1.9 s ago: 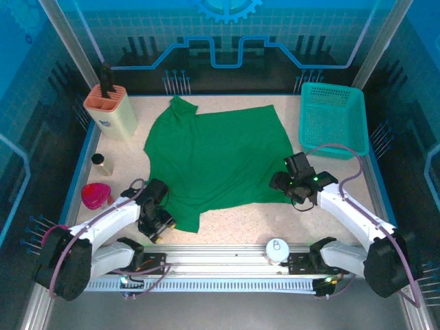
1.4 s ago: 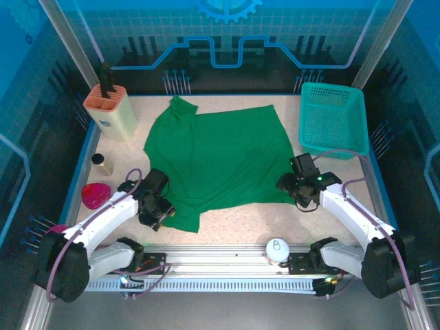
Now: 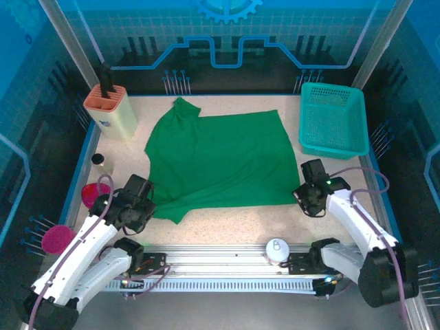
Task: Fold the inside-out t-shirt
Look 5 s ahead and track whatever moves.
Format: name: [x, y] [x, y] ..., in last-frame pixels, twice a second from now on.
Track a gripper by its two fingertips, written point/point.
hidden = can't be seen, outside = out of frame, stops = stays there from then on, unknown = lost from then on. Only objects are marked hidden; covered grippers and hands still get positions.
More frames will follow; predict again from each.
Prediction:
green t-shirt: [218, 160] [219, 162] [221, 163] [221, 164] [221, 164] [223, 166] [225, 170] stops
robot's left gripper: [147, 215]/[148, 215] [136, 202]/[136, 202] [153, 173]/[153, 173] [159, 157]/[171, 152] [159, 208]/[168, 203] [149, 203]/[149, 203] [132, 213]/[138, 204] [153, 210]/[159, 204] [151, 213]/[152, 213] [150, 209]/[151, 209] [148, 210]/[148, 210]
robot's right gripper: [301, 202]/[301, 203] [305, 196]/[306, 196] [298, 179]/[298, 180] [291, 169]/[304, 180] [285, 195]/[302, 205] [298, 198]/[298, 198] [303, 202]/[312, 207] [214, 199]/[224, 184] [181, 201]/[186, 190] [184, 193]/[184, 193] [199, 167]/[199, 167]

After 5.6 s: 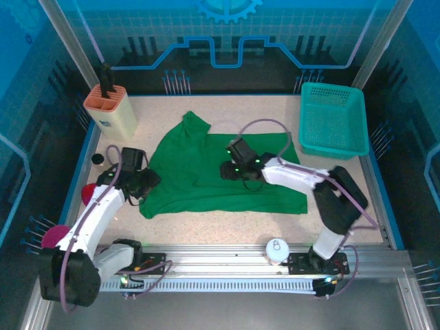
robot's left gripper: [150, 188]/[156, 181] [157, 208]/[167, 200] [155, 216]/[163, 209] [152, 177]/[166, 167] [161, 128]/[171, 123] [162, 139]/[170, 137] [163, 144]/[163, 144] [157, 145]/[158, 144] [156, 133]/[165, 129] [161, 135]/[169, 132] [160, 135]/[166, 133]
robot's right gripper: [225, 172]/[236, 171] [287, 196]/[294, 199] [291, 216]/[294, 217] [273, 168]/[286, 169] [229, 121]/[240, 119] [193, 127]/[203, 124] [201, 135]/[202, 135] [206, 129]/[211, 131] [198, 124]/[205, 125] [198, 130]/[199, 130] [195, 125]/[203, 126]

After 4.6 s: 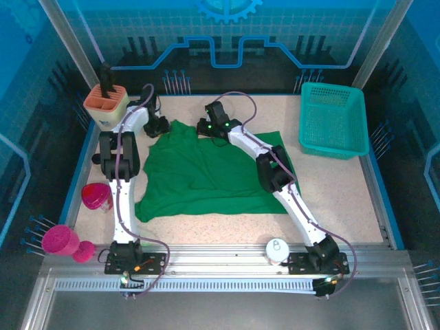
green t-shirt: [214, 175] [214, 175] [214, 175] [216, 173] [216, 173] [216, 173] [216, 173] [216, 173] [216, 170] [216, 167] [217, 163]
robot's left gripper: [161, 135]/[167, 133] [160, 135]/[166, 133] [160, 135]/[166, 134] [159, 136]/[162, 135] [166, 126]/[174, 124] [176, 112]/[186, 110] [177, 117]/[186, 115] [180, 124]/[188, 119] [183, 122]/[183, 122] [176, 105]/[176, 105] [171, 98]/[171, 98]
robot's right gripper: [199, 129]/[199, 130] [194, 126]/[203, 125] [199, 133]/[200, 133] [206, 129]/[206, 129] [208, 119]/[215, 120] [250, 98]/[264, 89] [266, 111]/[276, 98] [266, 124]/[273, 111] [274, 138]/[278, 127] [274, 132]/[274, 132] [280, 117]/[280, 117]

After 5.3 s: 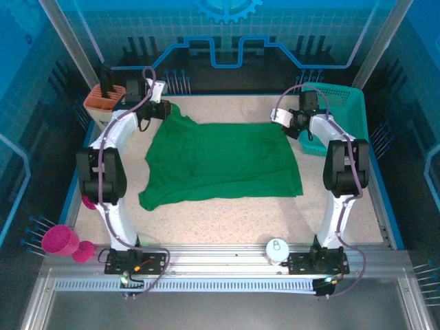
green t-shirt: [217, 161] [220, 171] [220, 173] stops
robot's left gripper: [169, 108]/[169, 108] [166, 139]/[167, 139] [164, 170]/[170, 170] [164, 172]/[171, 167] [161, 175]/[170, 167] [157, 168]/[164, 160] [160, 159]/[168, 151] [161, 158]/[161, 158] [149, 163]/[157, 156] [155, 178]/[163, 171] [159, 191]/[166, 184]
robot's right gripper: [283, 127]/[283, 127] [290, 141]/[290, 140] [295, 163]/[294, 152] [266, 151]/[269, 126] [187, 166]/[192, 151] [179, 179]/[185, 168] [179, 172]/[187, 163] [184, 171]/[185, 170] [187, 179]/[191, 170] [178, 163]/[185, 158] [185, 168]/[185, 167]

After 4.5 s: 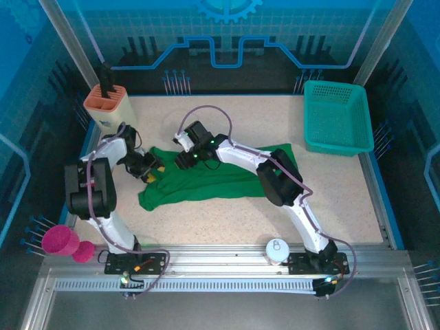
green t-shirt: [220, 175] [220, 175] [220, 176] [221, 176] [221, 177] [222, 177] [223, 177] [221, 177] [215, 175] [209, 173] [211, 172]
robot's left gripper: [155, 178]/[163, 171] [159, 191]/[166, 184] [158, 183]/[166, 175] [161, 183]/[170, 176] [167, 186]/[167, 185] [164, 200]/[168, 197] [180, 178]/[187, 175] [185, 202]/[193, 200] [189, 208]/[198, 204] [210, 213]/[219, 209] [247, 210]/[255, 207]
robot's right gripper: [178, 164]/[185, 158] [185, 168]/[185, 167] [200, 187]/[203, 184] [196, 178]/[205, 170] [199, 181]/[200, 180] [209, 196]/[213, 190] [213, 166]/[221, 163] [264, 157]/[278, 169] [252, 141]/[261, 150] [223, 111]/[228, 118] [216, 108]/[220, 114]

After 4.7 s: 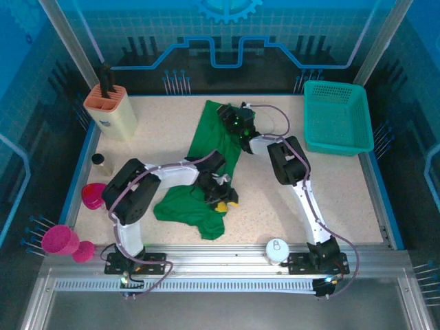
green t-shirt: [207, 172] [213, 173] [220, 174] [226, 175] [228, 175] [228, 175] [228, 175] [228, 175] [230, 175] [227, 184] [223, 199]
robot's left gripper: [227, 210]/[236, 206] [231, 180]/[240, 179] [191, 207]/[201, 205] [228, 217]/[237, 216] [240, 201]/[248, 205] [217, 196]/[210, 219] [208, 205]/[201, 226] [208, 216]/[199, 237] [209, 220]/[206, 226] [202, 216]/[202, 217] [191, 223]/[190, 224]
robot's right gripper: [219, 110]/[223, 116] [220, 109]/[224, 115] [235, 116]/[239, 122] [235, 118]/[238, 123] [248, 105]/[252, 109] [261, 109]/[269, 101] [251, 201]/[248, 177] [270, 231]/[256, 209] [261, 224]/[259, 220] [252, 217]/[251, 215] [249, 224]/[248, 222]

